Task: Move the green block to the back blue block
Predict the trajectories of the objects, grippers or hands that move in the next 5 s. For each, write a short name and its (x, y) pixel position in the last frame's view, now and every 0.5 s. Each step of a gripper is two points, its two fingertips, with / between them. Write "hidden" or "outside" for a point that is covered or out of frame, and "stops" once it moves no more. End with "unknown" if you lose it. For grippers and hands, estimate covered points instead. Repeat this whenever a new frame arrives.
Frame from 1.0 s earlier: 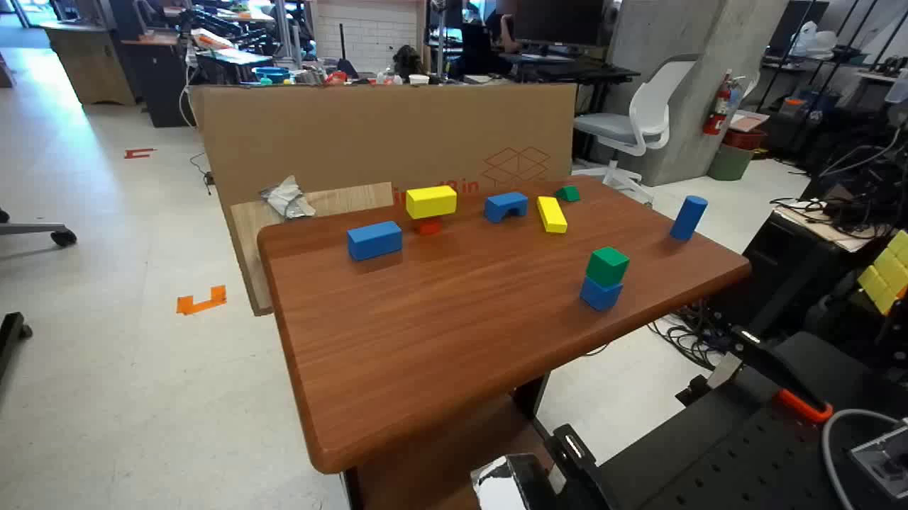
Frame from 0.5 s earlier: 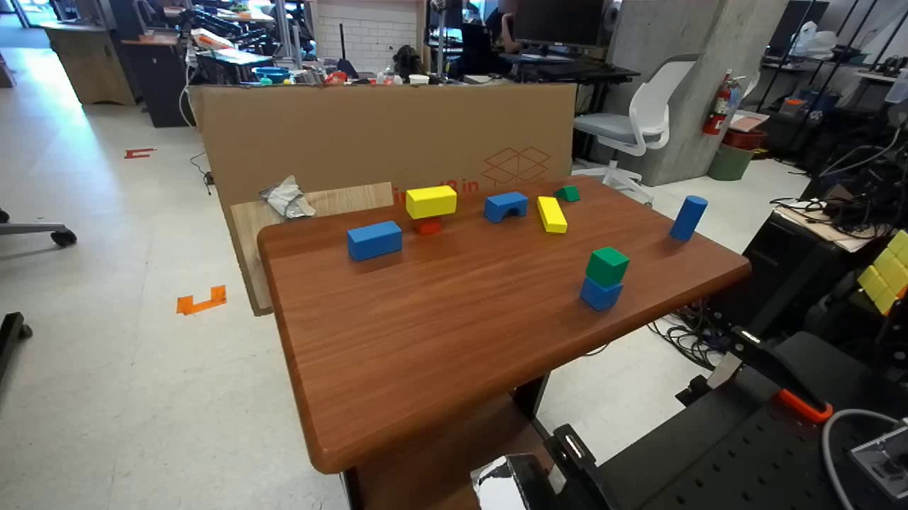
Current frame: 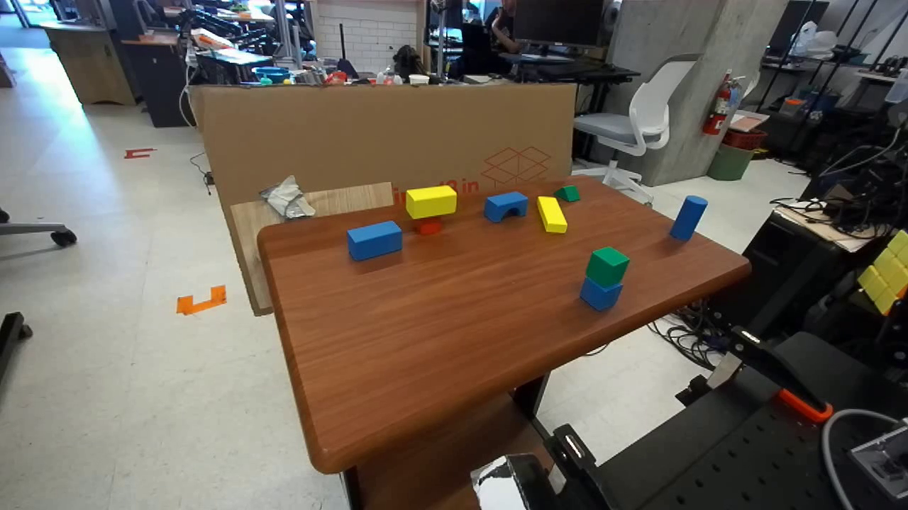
green cube block: (607, 266) (607, 266) (607, 266) (607, 266) (607, 266) (607, 266) (607, 266) (607, 266) (602, 267) (587, 231) (571, 159)
gripper: outside outside/(869, 37) (761, 165)/(686, 170) (718, 197)/(657, 215) (679, 216)/(621, 235) (669, 243)/(616, 266) (644, 246)/(593, 271) (623, 255)/(579, 277) (603, 272)/(585, 281) (593, 254)/(574, 261) (573, 160)/(553, 164)

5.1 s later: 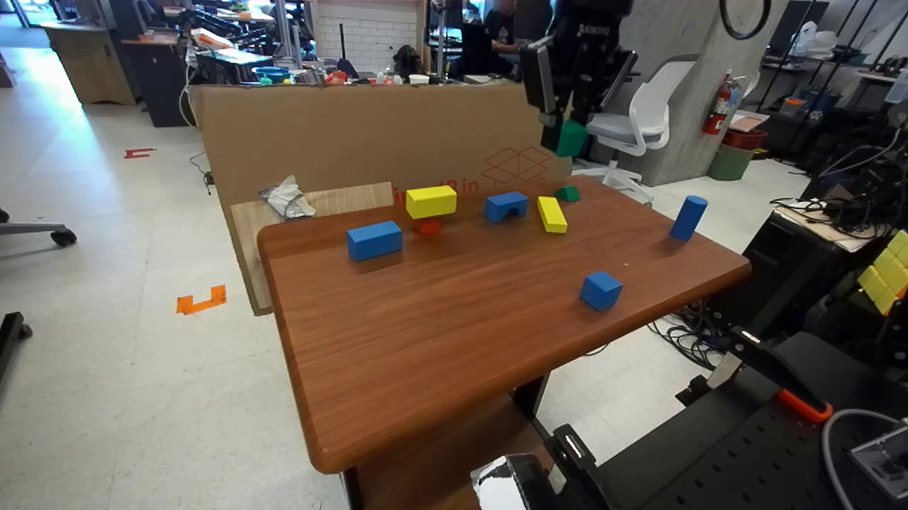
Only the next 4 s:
green cube block: (567, 137) (548, 121) (531, 132) (523, 152) (519, 167) (516, 176) (514, 184) stops
gripper: (571, 145)/(551, 148) (553, 128)/(534, 130) (537, 139)/(519, 141) (529, 158)/(512, 161) (525, 175)/(508, 178) (523, 182)/(506, 185) (519, 189)/(502, 192) (521, 192)/(497, 197) (528, 159)/(481, 166)

